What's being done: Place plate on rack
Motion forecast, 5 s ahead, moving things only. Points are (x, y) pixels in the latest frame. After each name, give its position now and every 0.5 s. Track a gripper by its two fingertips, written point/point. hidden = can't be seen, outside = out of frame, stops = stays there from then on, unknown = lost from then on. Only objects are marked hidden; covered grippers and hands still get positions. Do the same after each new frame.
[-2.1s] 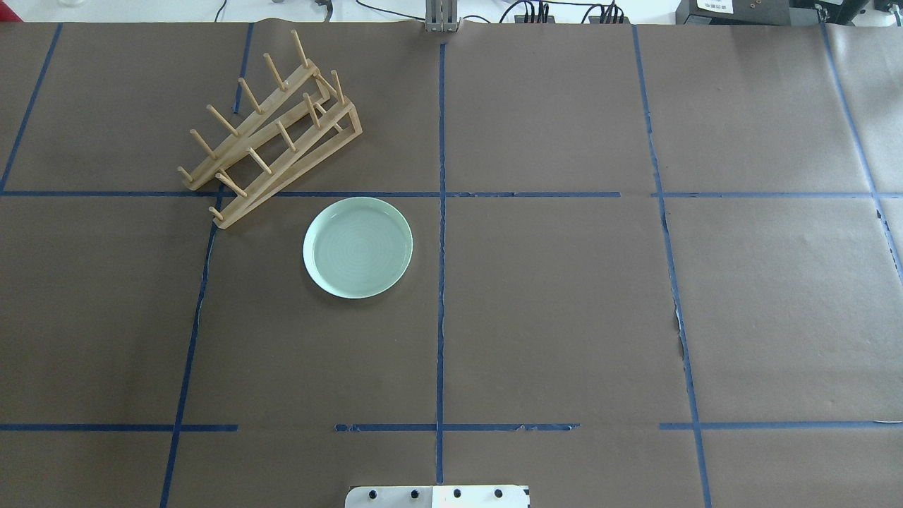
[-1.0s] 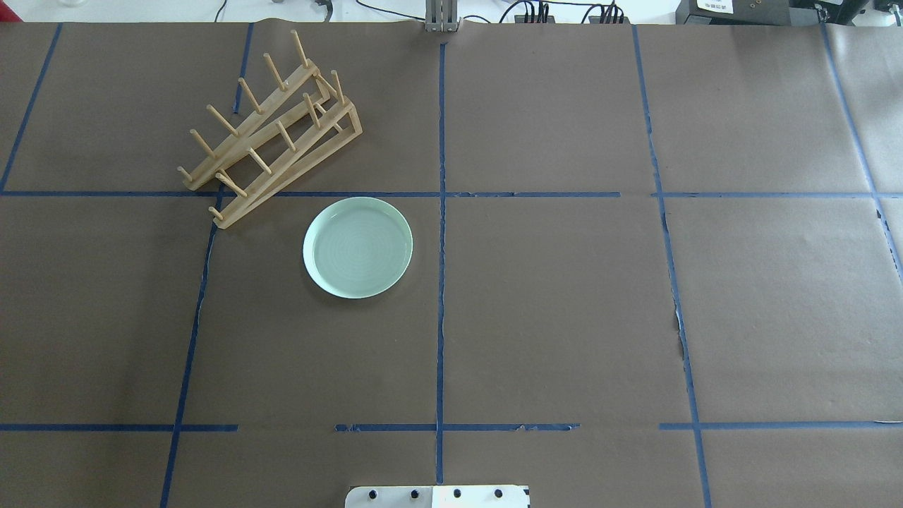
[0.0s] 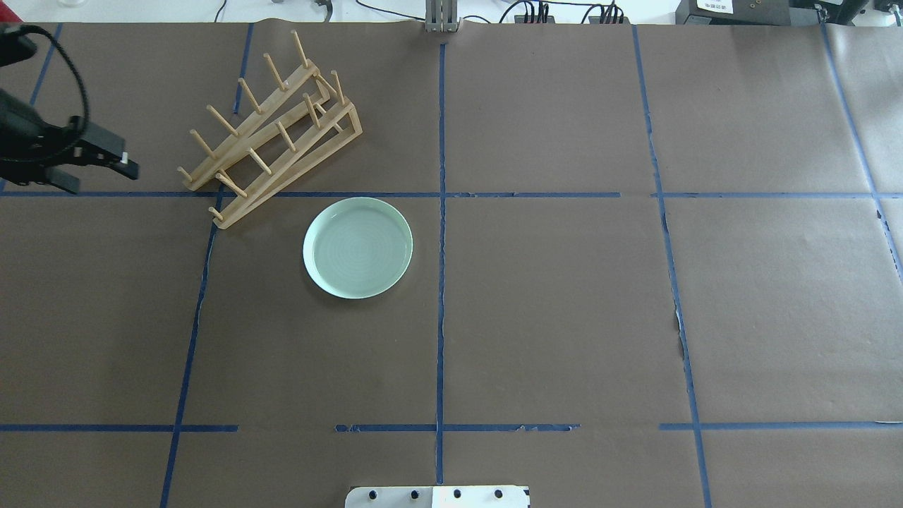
pale green plate: (358, 247) (358, 247) (358, 247) (358, 247) (358, 247) (358, 247) (364, 232) (370, 196) (355, 111) (338, 44) (317, 43)
robot's left gripper: (76, 187)/(132, 175) (282, 227)/(338, 209) (369, 238)/(420, 227) (384, 234)/(429, 230) (388, 241)/(427, 240) (393, 250)/(423, 249) (412, 240)/(415, 240) (428, 144)/(429, 144) (382, 39)/(383, 37) outside outside

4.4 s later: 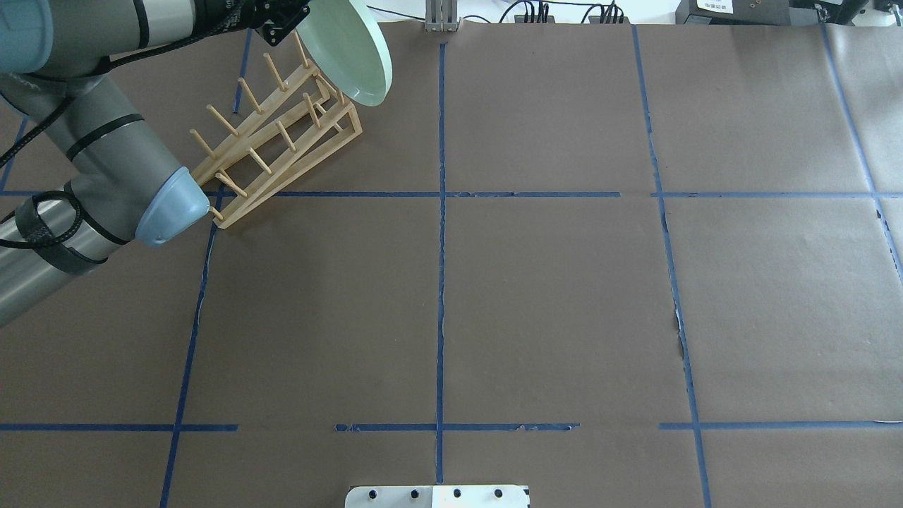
pale green plate: (343, 44) (322, 43) (301, 43) (286, 40) (291, 32) (295, 26) (297, 34) (299, 47) (301, 56) stops
robot's left gripper: outside outside outside outside outside outside outside (288, 7)/(289, 5) (293, 23)/(293, 22) (297, 30)/(298, 28) (285, 37)/(298, 4)

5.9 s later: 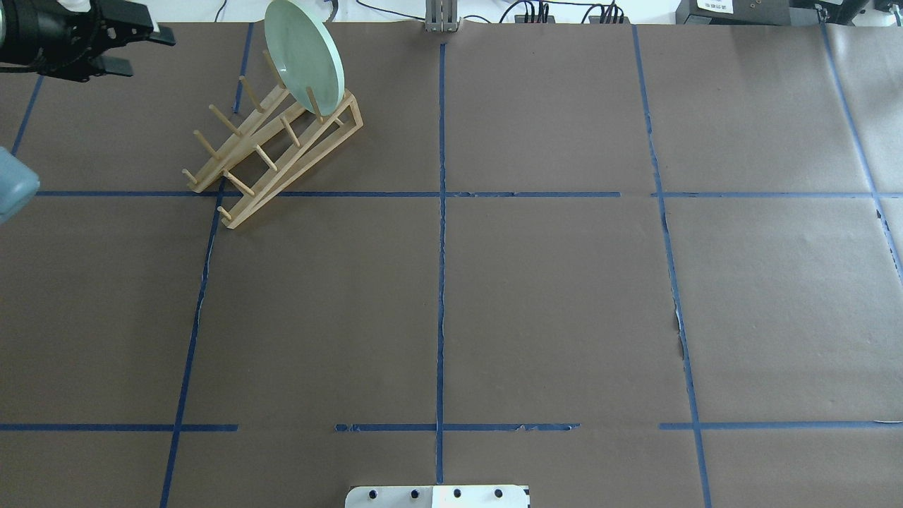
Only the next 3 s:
robot's left gripper: (53, 92)/(102, 81) outside outside outside outside stops

